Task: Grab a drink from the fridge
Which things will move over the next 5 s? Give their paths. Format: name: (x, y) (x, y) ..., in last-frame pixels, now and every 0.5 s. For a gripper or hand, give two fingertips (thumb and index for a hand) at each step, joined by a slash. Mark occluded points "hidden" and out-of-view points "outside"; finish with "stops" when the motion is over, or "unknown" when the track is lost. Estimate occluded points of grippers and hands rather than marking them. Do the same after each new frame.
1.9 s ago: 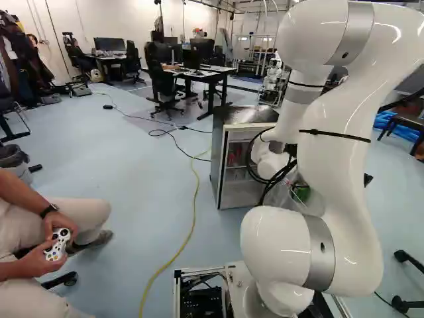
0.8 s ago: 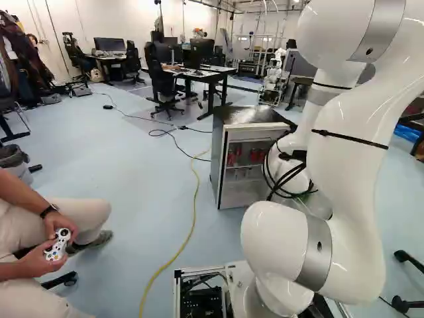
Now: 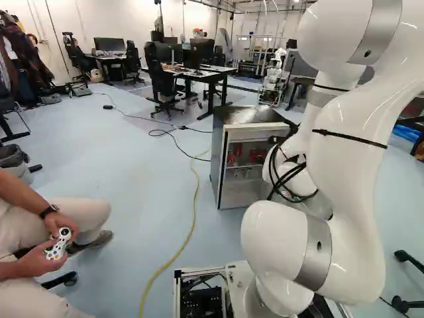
hand on the left: (57, 240)/(67, 254) (57, 244)/(66, 258) (59, 247)/(67, 259) (62, 245)/(70, 255) (65, 249)/(75, 259) (74, 261)/(82, 272) (80, 266)/(88, 277) (80, 265)/(90, 275) (81, 265)/(91, 275) (85, 263)/(94, 273) (100, 258)/(111, 267)
hand on the right: (56, 236)/(72, 240) (56, 237)/(72, 240) (57, 239)/(72, 243) (58, 238)/(74, 240) (62, 241)/(78, 243) (76, 247)/(87, 256) (83, 253)/(94, 261) (82, 255)/(96, 259) (84, 254)/(97, 258) (86, 253)/(99, 256) (99, 248)/(112, 249)
robot's right gripper: (258, 158)/(284, 162) (252, 163)/(276, 165) (249, 165)/(272, 167) (248, 169)/(270, 171) (246, 172)/(267, 174) (243, 170)/(264, 171) (243, 168)/(263, 168) (242, 168)/(263, 167) (242, 169)/(263, 168) (241, 167)/(262, 166) (241, 165)/(260, 163)

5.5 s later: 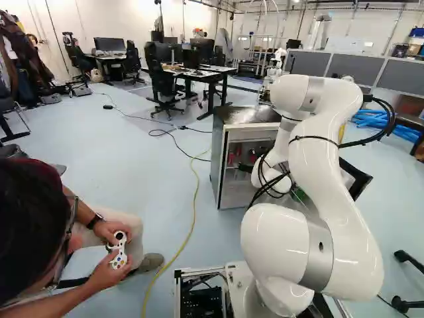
robot's right gripper: (240, 164)/(260, 162) (239, 162)/(259, 160) (239, 161)/(258, 159) (237, 160)/(255, 156) (235, 159)/(252, 155) (232, 160)/(249, 155) (232, 160)/(247, 155) (234, 159)/(245, 156) stops

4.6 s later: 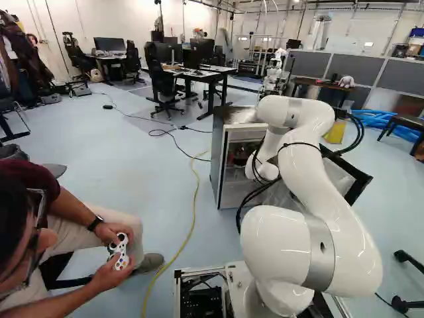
robot's right gripper: (232, 158)/(244, 154) (232, 157)/(244, 154) (231, 160)/(243, 156) (230, 160)/(242, 157) (229, 159)/(240, 156) stops

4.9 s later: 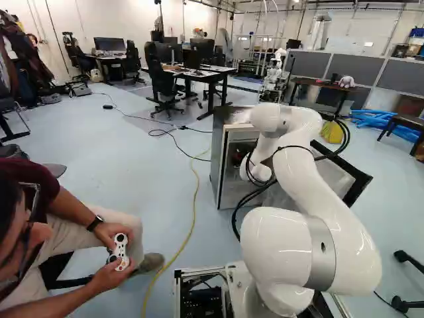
red soda can: (237, 158) (240, 158) (243, 160) (248, 163) (253, 165) (257, 168) (260, 168) (262, 165) (263, 161) (265, 157) (265, 153)
hand on the left: (121, 260)/(134, 260) (119, 258)/(133, 261) (111, 257)/(126, 263) (89, 261)/(102, 267) (52, 262)/(67, 269) (23, 265)/(39, 274) (14, 262)/(31, 271) (15, 262)/(33, 271) (17, 261)/(36, 270) stops
hand on the right: (113, 248)/(131, 241) (113, 249)/(130, 242) (106, 252)/(125, 245) (83, 254)/(104, 248) (45, 253)/(69, 252) (18, 256)/(42, 257) (11, 253)/(34, 255) (14, 253)/(36, 255) (16, 253)/(38, 254) stops
robot's right gripper: (232, 158)/(237, 156) (233, 156)/(239, 155) (237, 160)/(242, 158) (243, 164)/(249, 163) (250, 166)/(257, 166) (253, 167)/(260, 167) (256, 167)/(264, 167) (257, 163)/(265, 163) (259, 158)/(267, 158) (260, 155)/(268, 154) (260, 151)/(268, 151)

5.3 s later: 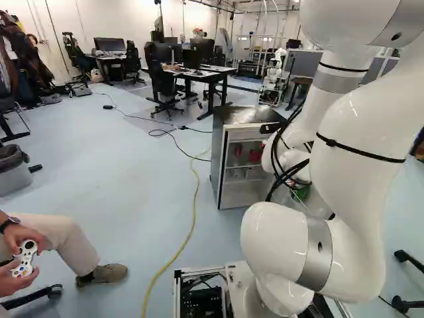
red soda can: (265, 150) (265, 144) (264, 138) (262, 131) (260, 125) (259, 119) (258, 116) (257, 115) (256, 115) stops
robot's right gripper: (262, 148)/(271, 147) (265, 142)/(274, 142) (262, 134)/(271, 133) (259, 126)/(268, 125) (256, 123)/(264, 122) (255, 115)/(264, 114) (255, 111)/(263, 110) (254, 111)/(262, 109) (252, 111)/(260, 110) (250, 112)/(258, 110) (249, 112)/(256, 111)

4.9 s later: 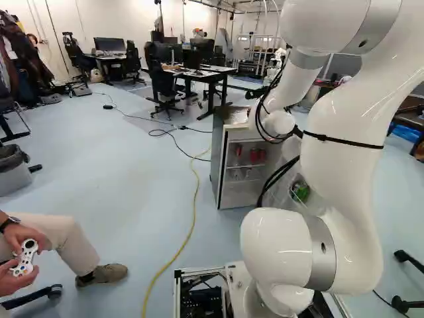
hand on the left: (18, 262)/(38, 267) (19, 260)/(38, 267) (19, 259)/(37, 266) (20, 261)/(38, 265) (21, 267)/(38, 265) (21, 271)/(39, 265) (22, 269)/(38, 265) (24, 267)/(38, 266) (25, 264)/(39, 266) (22, 259)/(39, 267) (19, 260)/(40, 267)
hand on the right: (19, 252)/(40, 252) (18, 252)/(40, 252) (26, 247)/(41, 251) (31, 244)/(41, 250) (31, 244)/(41, 250) (29, 245)/(41, 250) (21, 250)/(41, 250) (20, 250)/(41, 251) stops
robot's right gripper: (249, 112)/(257, 111) (248, 113)/(255, 111) (247, 113)/(254, 111) (247, 112)/(254, 112) (247, 113)/(254, 113) (247, 114)/(254, 113) (241, 115)/(262, 113) (241, 116)/(263, 114) (241, 118)/(264, 116) (242, 121)/(266, 120) (246, 121)/(272, 120)

